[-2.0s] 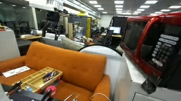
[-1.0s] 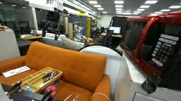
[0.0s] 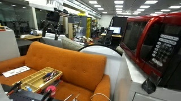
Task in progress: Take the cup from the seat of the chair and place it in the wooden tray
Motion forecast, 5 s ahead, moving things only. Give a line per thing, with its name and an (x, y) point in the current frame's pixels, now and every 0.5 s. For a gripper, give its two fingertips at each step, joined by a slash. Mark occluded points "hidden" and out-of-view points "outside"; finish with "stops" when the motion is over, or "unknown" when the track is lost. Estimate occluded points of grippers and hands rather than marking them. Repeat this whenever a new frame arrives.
gripper: (56, 40)/(45, 37) (56, 40)/(45, 37) (57, 44)/(46, 41) (57, 51)/(46, 49) (57, 51)/(46, 48) (59, 56)/(50, 55) (59, 62)/(50, 61) (59, 62)/(51, 61) (60, 65)/(52, 65) (59, 72)/(51, 72) (60, 72)/(52, 72)

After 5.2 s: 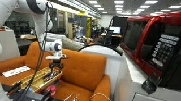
gripper: (60, 72)/(52, 72) (60, 75)/(53, 74) (60, 83)/(53, 82) (61, 85)/(54, 84) (61, 85)/(54, 84) (59, 87)/(52, 86) (57, 88)/(50, 87) (54, 89)/(47, 87) (59, 87)/(52, 85) (61, 87)/(55, 85) (58, 88)/(52, 87)

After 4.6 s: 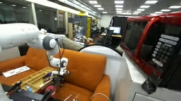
gripper: (60, 87)/(54, 86) (58, 89)/(51, 87) (56, 91)/(49, 89) (57, 92)/(50, 92) (57, 93)/(50, 92) (57, 94)/(50, 93) (57, 93)/(50, 93) (58, 94)/(51, 93) (58, 93)/(51, 92) (58, 91)/(51, 90) (57, 94)/(49, 92)

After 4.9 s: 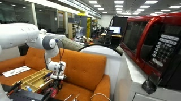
white cup with pink lid and sleeve: (52, 93) (52, 93) (52, 93) (52, 93) (53, 94) (54, 94) (55, 93) (57, 88) (57, 80) (52, 74) (45, 73)
gripper: (57, 93)/(50, 92) (57, 94)/(49, 93) (56, 95)/(48, 93) (55, 96)/(48, 94) (56, 96)/(49, 94) (57, 97)/(50, 95) (59, 95)/(51, 93) (60, 91)/(52, 89) (62, 79)/(55, 78) (57, 71)/(49, 72) (49, 71)/(40, 73)

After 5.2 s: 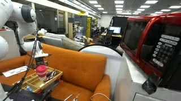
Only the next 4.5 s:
white cup with pink lid and sleeve: (42, 73) (40, 75) (39, 77) stops
gripper: (46, 70)/(38, 72) (42, 72)/(33, 74) (42, 73)/(33, 75) (43, 76)/(35, 78) (45, 73)/(37, 75) (45, 73)/(37, 76) (44, 72)/(36, 75) (44, 68)/(36, 70) (47, 64)/(39, 67) unknown

